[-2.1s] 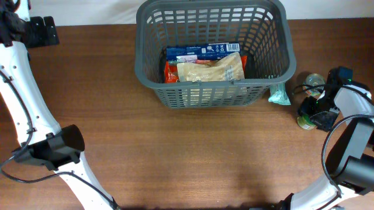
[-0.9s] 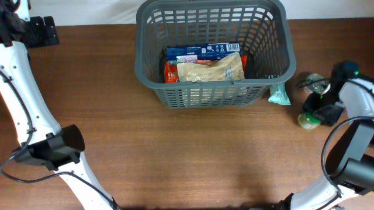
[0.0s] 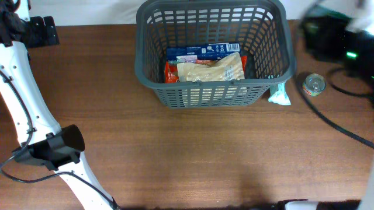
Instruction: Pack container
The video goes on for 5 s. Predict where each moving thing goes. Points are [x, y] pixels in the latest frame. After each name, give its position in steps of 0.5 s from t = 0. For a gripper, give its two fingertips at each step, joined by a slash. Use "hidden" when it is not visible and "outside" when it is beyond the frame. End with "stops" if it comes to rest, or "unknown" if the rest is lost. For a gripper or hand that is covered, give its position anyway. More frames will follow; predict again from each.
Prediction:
small jar with green lid: [313, 28] hidden [237, 65] [235, 92] stops
robot's right gripper: [291, 19]/[316, 22] [225, 39]/[242, 37] [229, 61]/[247, 59] [229, 59]/[252, 56] [357, 9]/outside [346, 61]/[370, 79] [311, 67]/[332, 80] [306, 73]/[327, 86] [306, 72]/[327, 85] [303, 79]/[322, 91] [304, 83]/[320, 93]

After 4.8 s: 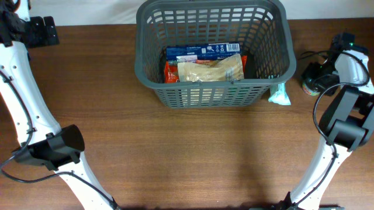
small tin can: [313, 85] [312, 89] hidden hidden [224, 69] hidden hidden hidden hidden hidden hidden
robot's right gripper: [303, 82]/[320, 92] [304, 86]/[319, 95] [343, 31]/[362, 42] [276, 7]/[302, 8] [209, 57]/[227, 53] [208, 80]/[225, 76] [212, 75]/[234, 69] [323, 19]/[366, 28] [320, 55]/[349, 71] [280, 79]/[303, 89] [270, 84]/[289, 91]

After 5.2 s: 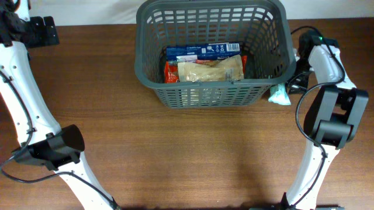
mint green packet: [278, 89] [279, 92] [334, 46] [259, 37] [194, 50] [187, 89] [187, 92] stops
robot's right gripper: [270, 86]/[287, 92] [278, 93]/[282, 94] [332, 41]/[336, 44] [258, 23]/[264, 22] [194, 54]/[198, 50] [182, 82]/[189, 73] [195, 56]/[209, 44] outside [369, 24]/outside [364, 32]/outside [339, 68]/outside

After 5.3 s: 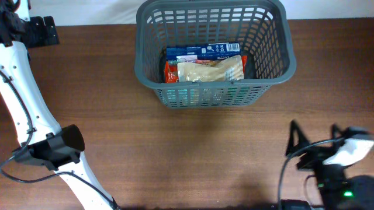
robot's left gripper: [16, 40]/[53, 34] [16, 40]/[53, 34] [16, 40]/[53, 34] [16, 40]/[53, 34] [25, 50]/[71, 48] [42, 70]/[93, 70] [68, 119]/[110, 117] [81, 126]/[119, 124] [94, 131]/[126, 131] stops
robot's right gripper: [291, 123]/[326, 126] [267, 136]/[297, 137] [264, 140]/[292, 143] stops

